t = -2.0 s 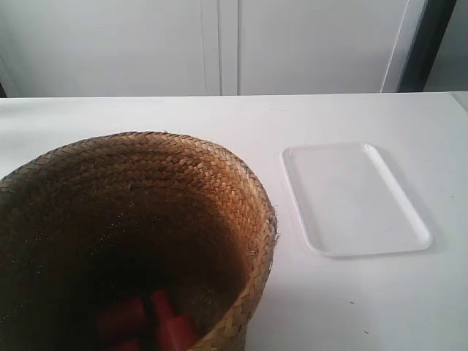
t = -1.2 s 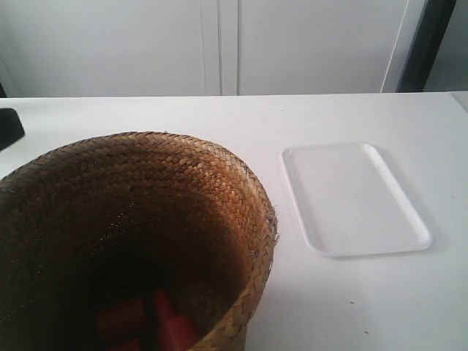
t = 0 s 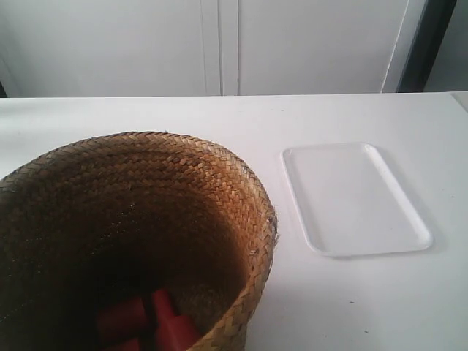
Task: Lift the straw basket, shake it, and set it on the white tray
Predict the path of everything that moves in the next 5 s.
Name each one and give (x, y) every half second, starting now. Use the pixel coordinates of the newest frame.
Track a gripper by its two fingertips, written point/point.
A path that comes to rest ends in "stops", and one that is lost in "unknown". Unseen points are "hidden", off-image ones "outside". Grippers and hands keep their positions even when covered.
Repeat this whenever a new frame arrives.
straw basket: (133, 250) (133, 250) (133, 250) (132, 250) (132, 250) (136, 250) (138, 251) (141, 251) (143, 250) (154, 232) (179, 178)
robot's left gripper: outside outside outside outside/(29, 220) (7, 247)/(19, 244) (23, 227)/(35, 225) (32, 228)/(44, 226) (33, 227)/(44, 226) (37, 220)/(49, 218) (58, 193)/(68, 192) (30, 201)/(34, 206)
robot's right gripper: (461, 292)/outside (461, 292)/outside (460, 293)/outside (460, 293)/outside outside (460, 258)/(463, 260) (350, 302)/(354, 299) (268, 275)/(301, 265) (222, 262)/(266, 257) (201, 266)/(211, 262) (261, 213)/(269, 210)

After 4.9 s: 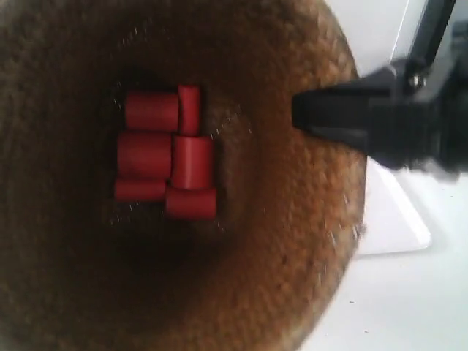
straw basket: (175, 170) (191, 210) (206, 212) (221, 189) (215, 207) (206, 235) (215, 216) (230, 174) (249, 162) (297, 133) (331, 123)
robot's left gripper: outside/(1, 139) outside outside outside/(1, 208) (10, 216)/(13, 222) (8, 189)/(11, 195) outside (30, 210)/(34, 214) (43, 108)/(44, 102) (151, 66)/(160, 62) (267, 77)/(280, 76)
robot's right gripper: (247, 153)/(255, 151) (302, 183)/(309, 178) (303, 212)/(310, 208) (320, 223)/(327, 219) (314, 236)/(321, 232) (323, 223)/(331, 219) (335, 178)/(343, 176) (320, 243)/(327, 240) (377, 123)/(386, 123) (383, 73)/(394, 73) (444, 62)/(455, 61)

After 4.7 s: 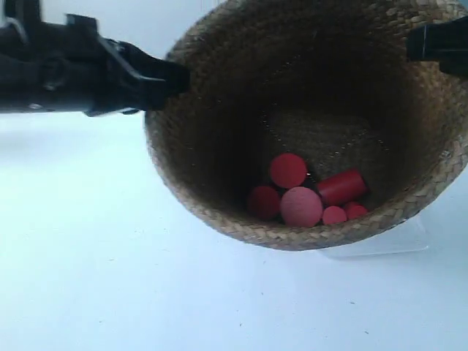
straw basket: (316, 121) (341, 125) (358, 125) (364, 119) (368, 127) (366, 125) stops
robot's left gripper: (214, 87)/(226, 87) (289, 79)/(302, 78) (309, 98)/(321, 97) (317, 93)/(330, 91) (322, 102)/(337, 99) (299, 79)/(355, 70) (285, 5)/(347, 2) outside (64, 33)/(37, 64) (97, 213)/(88, 335) (108, 332)/outside
robot's right gripper: (411, 64)/(422, 63) (444, 71)/(455, 71) (431, 104)/(440, 104) (441, 85)/(450, 85) (433, 92)/(451, 93) (399, 58)/outside outside outside stops

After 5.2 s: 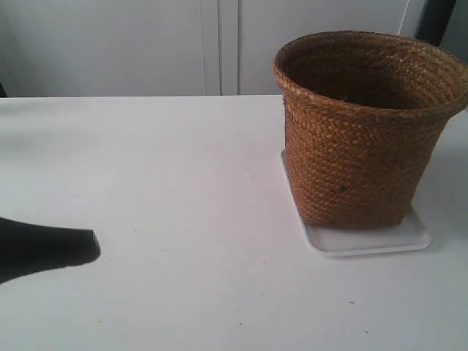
robot's left gripper: (105, 287)/outside (35, 142)/(70, 202) outside outside outside outside outside stops

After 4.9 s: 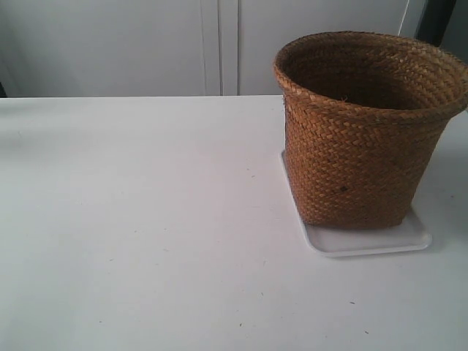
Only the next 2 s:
robot's right gripper: (467, 259)/outside outside outside stops

